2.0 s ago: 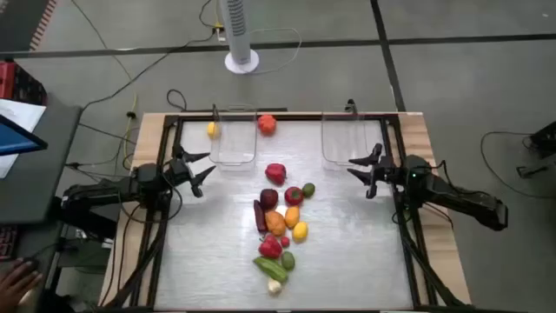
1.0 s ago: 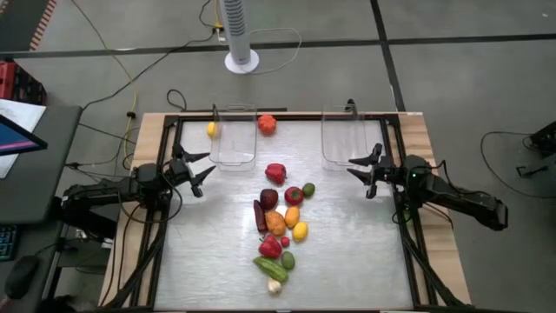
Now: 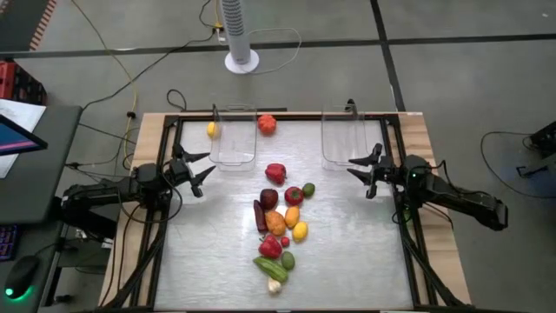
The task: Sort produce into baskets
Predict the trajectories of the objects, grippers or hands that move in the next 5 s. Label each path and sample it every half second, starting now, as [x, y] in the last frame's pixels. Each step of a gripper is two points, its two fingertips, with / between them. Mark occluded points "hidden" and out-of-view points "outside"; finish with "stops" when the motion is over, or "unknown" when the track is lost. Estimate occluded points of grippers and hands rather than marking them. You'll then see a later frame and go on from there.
robot's left gripper: [210, 155]/[215, 166] [210, 155]/[215, 166] [210, 155]/[215, 166] [210, 155]/[215, 166] [210, 155]/[215, 166] [210, 155]/[215, 166] [206, 153]/[211, 166] [211, 164]/[212, 176] [200, 144]/[206, 152] [222, 156]/[225, 167] [246, 187]/[245, 199]
robot's right gripper: [347, 170]/[348, 161] [347, 170]/[348, 161] [347, 170]/[348, 161] [347, 170]/[348, 161] [347, 170]/[348, 161] [347, 170]/[348, 161] [347, 170]/[348, 161] [348, 167]/[350, 158] [350, 157]/[353, 150] [353, 156]/[354, 150] [342, 159]/[343, 152]

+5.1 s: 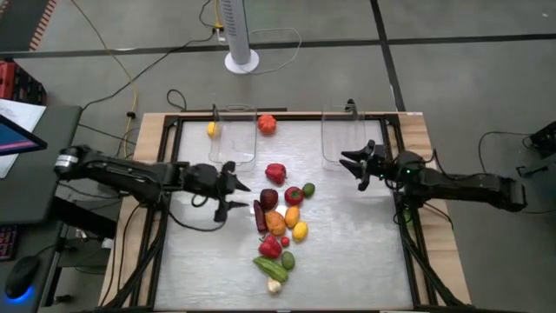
red bell pepper: [270, 247] [270, 247] [270, 247] [270, 247] [268, 248] [266, 249] [266, 247] [261, 227] [243, 161] [229, 144] [226, 141]
robot's left gripper: [251, 192]/[249, 205] [266, 220]/[261, 234] [274, 240]/[267, 259] [271, 234]/[266, 253] [272, 235]/[268, 255] [269, 235]/[265, 257] [265, 235]/[260, 255] [263, 222]/[260, 239] [234, 146]/[242, 161] [226, 132]/[238, 152] [247, 180]/[254, 202]
robot's right gripper: [339, 161]/[340, 153] [327, 166]/[332, 154] [323, 175]/[327, 161] [322, 180]/[327, 167] stops

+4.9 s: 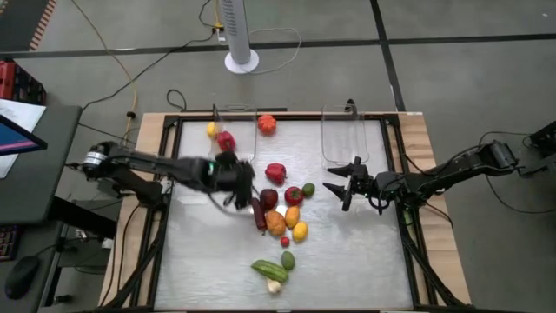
slim purple eggplant: [259, 215] [259, 215] [259, 215] [261, 216] [252, 205] [238, 154] [234, 152] stops
robot's left gripper: [244, 167]/[253, 189] [252, 208]/[248, 229] [262, 206]/[252, 224] [262, 209]/[256, 217] [251, 198]/[248, 203] [233, 150]/[234, 155] [226, 135]/[231, 149] [263, 215]/[260, 231] [269, 248]/[264, 266] [271, 257]/[264, 277] [271, 255]/[267, 264]

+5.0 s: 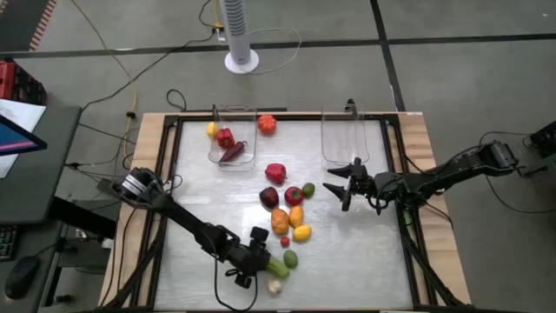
green ridged gourd: [273, 265] [260, 197] [234, 146] [240, 147] [247, 148] stops
small orange mango: [296, 216] [296, 216] [296, 216] [296, 216] [296, 216] [296, 216] [301, 209] [309, 200] [312, 197] stops
green lime: [308, 190] [308, 190] [308, 190] [308, 190] [308, 190] [308, 190] [308, 190] [308, 182] [311, 172] [314, 166] [314, 166]
robot's left gripper: [271, 255]/[267, 264] [250, 187]/[253, 197] [223, 142]/[230, 153] [238, 137]/[246, 153] [240, 148]/[247, 164] [222, 147]/[227, 165] [216, 146]/[220, 164] stops
robot's right gripper: [323, 184]/[327, 170] [323, 184]/[327, 170] [323, 184]/[327, 170] [321, 199]/[323, 183] [299, 236]/[299, 215] [297, 243]/[297, 222] [301, 241]/[301, 223] [307, 229]/[308, 216] [319, 158]/[327, 145] [330, 139]/[342, 126] [309, 189]/[317, 172]

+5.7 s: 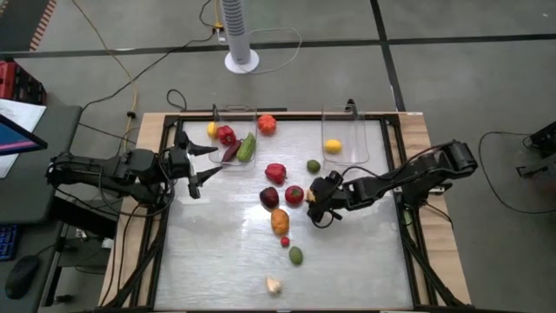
yellow lemon: [333, 146] [333, 146] [333, 146] [333, 141] [333, 130] [333, 123] stops
small orange mango: [314, 197] [314, 197] hidden hidden hidden hidden [332, 157] stops
red tomato: [294, 195] [294, 195] [294, 195] [294, 195] [294, 195] [294, 195] hidden hidden hidden hidden [344, 129]
robot's right gripper: [305, 200]/[314, 186] [309, 201]/[317, 191] [310, 195]/[316, 184] [327, 141]/[338, 132] [321, 149]/[332, 138] [298, 195]/[305, 175] [289, 201]/[297, 181] [294, 199]/[300, 183] [326, 157]/[341, 141] [308, 166]/[321, 147] [274, 187]/[281, 166]

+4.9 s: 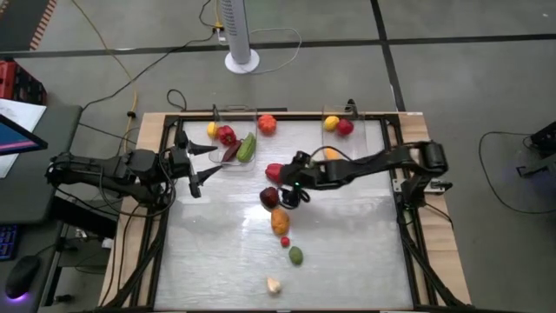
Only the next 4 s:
red bell pepper: [275, 173] [275, 173] [275, 174] [277, 172] [298, 153] [316, 144] [262, 151] [236, 148] [235, 154]
robot's left gripper: [217, 148]/[222, 165] [217, 148]/[222, 165] [217, 148]/[222, 165] [217, 148]/[222, 165] [217, 148]/[222, 165] [217, 148]/[222, 165] [211, 146]/[216, 163] [204, 152]/[206, 170] [202, 143]/[207, 160]
robot's right gripper: [278, 188]/[285, 168] [271, 179]/[279, 160] [271, 179]/[278, 161] [270, 183]/[276, 168] [289, 167]/[297, 150] [311, 154]/[324, 140] [257, 161]/[266, 144] [230, 153]/[238, 135] [249, 175]/[255, 154]

